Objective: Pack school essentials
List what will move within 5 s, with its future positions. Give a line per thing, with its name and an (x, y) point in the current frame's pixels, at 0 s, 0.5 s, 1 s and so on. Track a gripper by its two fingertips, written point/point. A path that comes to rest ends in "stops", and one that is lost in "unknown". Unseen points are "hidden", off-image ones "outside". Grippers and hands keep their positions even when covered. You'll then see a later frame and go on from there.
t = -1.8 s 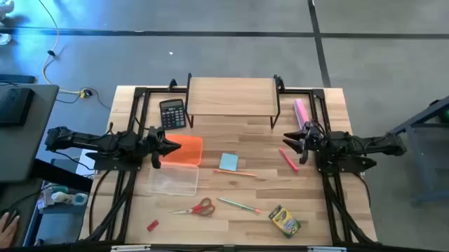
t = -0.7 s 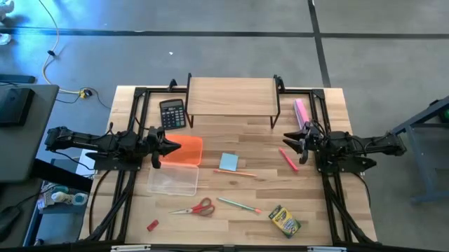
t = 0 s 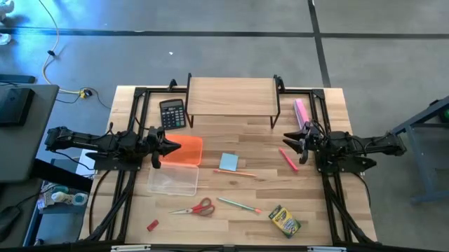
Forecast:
robot's left gripper: (181, 147)/(181, 147) (181, 145)/(181, 145) (182, 150)/(182, 150) (182, 148)/(183, 152) (183, 150)/(181, 156) (170, 148)/(170, 156) (159, 173)/(161, 181) (145, 195)/(150, 204) (147, 208)/(153, 216) (151, 217)/(157, 225) (149, 220)/(156, 228)

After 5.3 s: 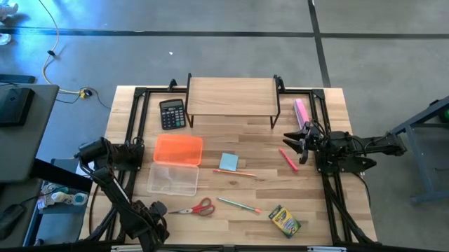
robot's left gripper: (149, 220)/(156, 227) (151, 223)/(154, 227) (152, 224)/(154, 226) (158, 223)/(160, 225) (165, 204)/(167, 207) (182, 186)/(183, 189) (178, 184)/(178, 188) (183, 183)/(183, 187) (186, 181)/(186, 186) (188, 178)/(188, 186) (191, 165)/(192, 173)

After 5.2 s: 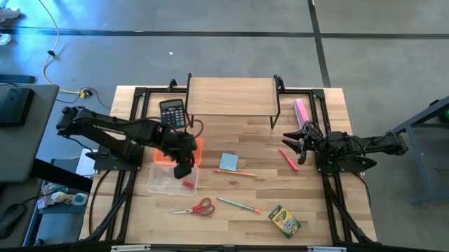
robot's right gripper: (281, 140)/(282, 135) (282, 137)/(283, 133) (288, 134)/(288, 130) (296, 148)/(299, 146) (294, 160)/(298, 158) (292, 165)/(297, 161) (289, 167)/(295, 163) (290, 169)/(296, 164) (292, 171)/(296, 168) (292, 169)/(294, 168) (291, 170)/(292, 169)

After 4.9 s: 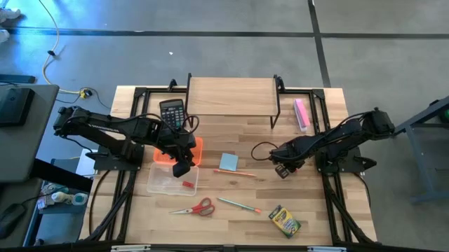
pink highlighter: (288, 160) hidden (243, 162) (232, 158) (226, 149) (225, 146) (224, 144) (224, 142) (223, 144) (214, 150) (187, 166)
robot's left gripper: (193, 157)/(194, 165) (193, 157)/(194, 165) (195, 157)/(195, 165) (210, 154)/(209, 163) (223, 145)/(222, 155) (226, 137)/(226, 146) (226, 134)/(227, 140) (226, 137)/(226, 138) (226, 138)/(226, 140) (217, 145)/(217, 146) (193, 169)/(193, 170)
robot's right gripper: (291, 170)/(293, 169) (273, 172)/(274, 171) (245, 173)/(246, 172) (231, 166)/(231, 164) (225, 159)/(225, 157) (224, 157)/(224, 156) (224, 155)/(224, 154) (224, 154)/(224, 152) (224, 155)/(225, 150) (227, 159)/(228, 152) (232, 156)/(234, 149)

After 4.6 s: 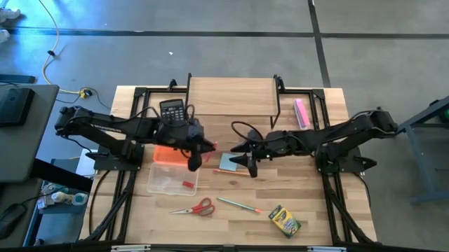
pink highlighter: (210, 152) (181, 169) hidden hidden (177, 179) stops
robot's left gripper: (215, 149)/(215, 150) (188, 171)/(187, 172) (179, 174)/(179, 175) (180, 172)/(180, 174) (182, 169)/(182, 174) (184, 167)/(184, 173) (188, 157)/(189, 162) (190, 150)/(192, 154) stops
robot's right gripper: (229, 159)/(231, 151) (232, 154)/(234, 147) (232, 149)/(234, 142) (232, 150)/(235, 143) (233, 150)/(235, 143) (233, 152)/(236, 145) (234, 151)/(236, 142) (247, 173)/(250, 165) (256, 203)/(258, 195) (256, 216)/(258, 209) (254, 213)/(256, 205)

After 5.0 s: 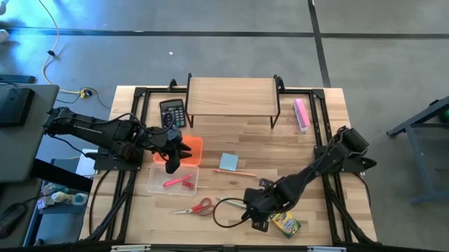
teal pencil with pink eraser cap: (239, 205) (239, 205) (239, 205) (239, 205) (239, 204) (239, 203) (229, 200) (216, 192) (200, 178) (193, 174) (192, 174)
robot's left gripper: (191, 150)/(192, 155) (191, 150)/(192, 155) (191, 150)/(192, 155) (191, 150)/(192, 155) (190, 150)/(191, 155) (187, 151)/(188, 156) (181, 156)/(181, 164) (179, 162)/(178, 170) (179, 161)/(178, 170) (180, 162)/(178, 171) (180, 167)/(179, 171)
robot's right gripper: (254, 213)/(256, 205) (256, 215)/(258, 208) (256, 215)/(258, 208) (258, 214)/(259, 210) (258, 212)/(258, 212) (257, 212)/(257, 211) (241, 211)/(241, 211) (226, 199)/(226, 199) (216, 189)/(216, 188) (209, 185)/(209, 184) (208, 184)/(209, 183)

